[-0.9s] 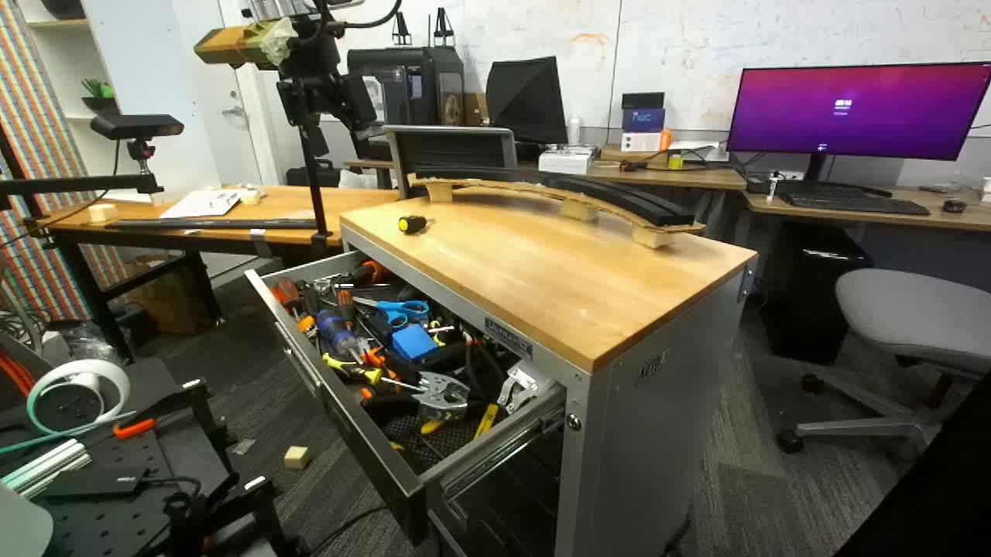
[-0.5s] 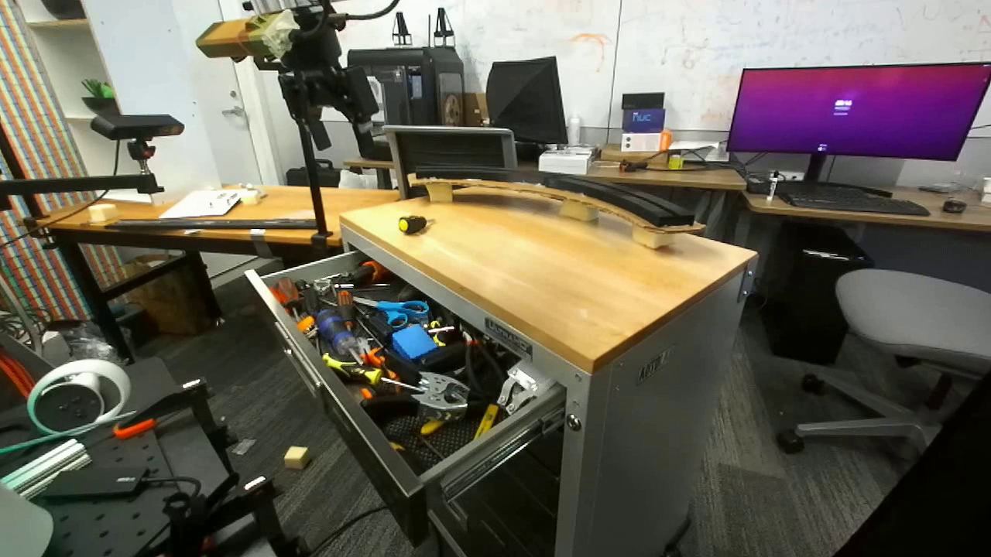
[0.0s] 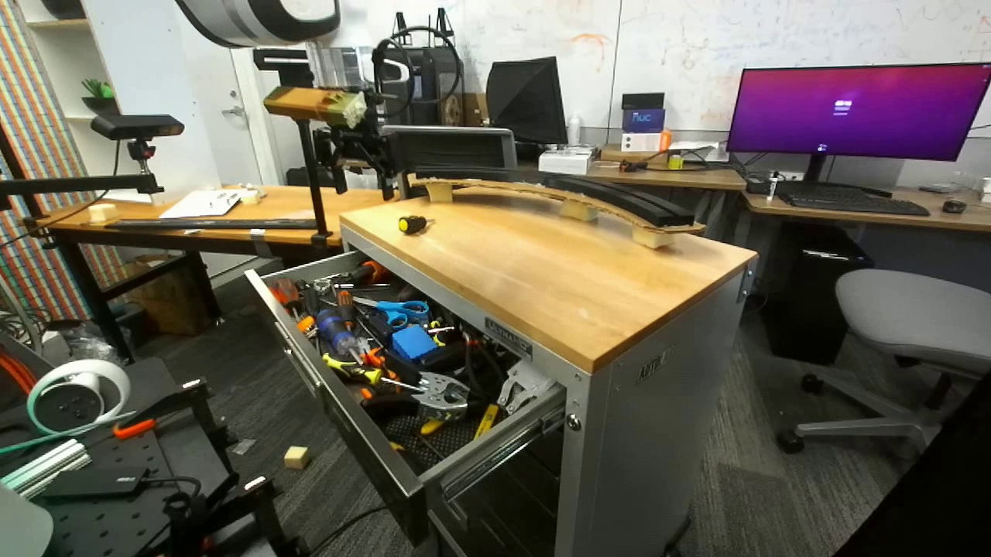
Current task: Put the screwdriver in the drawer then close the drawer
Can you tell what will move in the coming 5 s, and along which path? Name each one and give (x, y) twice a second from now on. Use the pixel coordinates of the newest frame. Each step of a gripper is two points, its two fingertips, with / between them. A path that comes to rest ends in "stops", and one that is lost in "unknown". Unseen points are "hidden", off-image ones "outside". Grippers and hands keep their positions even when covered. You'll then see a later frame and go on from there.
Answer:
black and yellow stubby screwdriver: (413, 224) (412, 225) (410, 226) (399, 235) (369, 262) (356, 280) (361, 287) (365, 294) (365, 294) (365, 294) hidden
wide metal tool drawer: (398, 362) (398, 362) (398, 362) (398, 362) (398, 362) (396, 363) (391, 366) (387, 368) (389, 368) (390, 368) (440, 349)
gripper: (388, 198)/(345, 193) (416, 218)/(376, 212) (425, 232)/(399, 229) (407, 235)/(392, 233) (357, 242)/(340, 240) (376, 253)/(338, 250) (339, 288)/(292, 276) (278, 323)/(244, 302) (230, 325)/(220, 305) (258, 341)/(252, 333) (324, 324)/(322, 324)

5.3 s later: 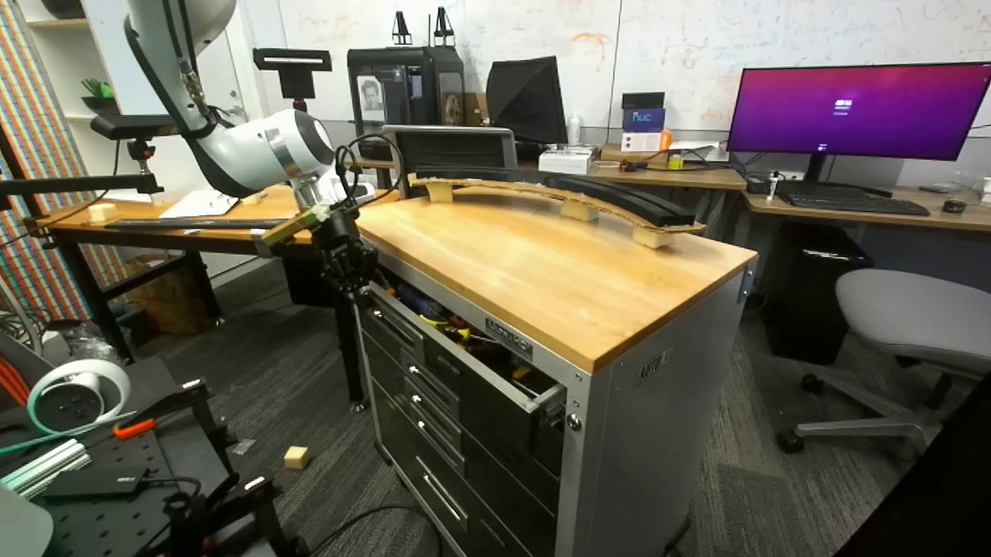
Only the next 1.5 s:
wide metal tool drawer: (475, 336) (486, 332) (495, 328) (495, 328)
gripper: (369, 308)/(367, 309) (394, 291)/(392, 293) (389, 264)/(382, 271) (374, 188)/(347, 207)

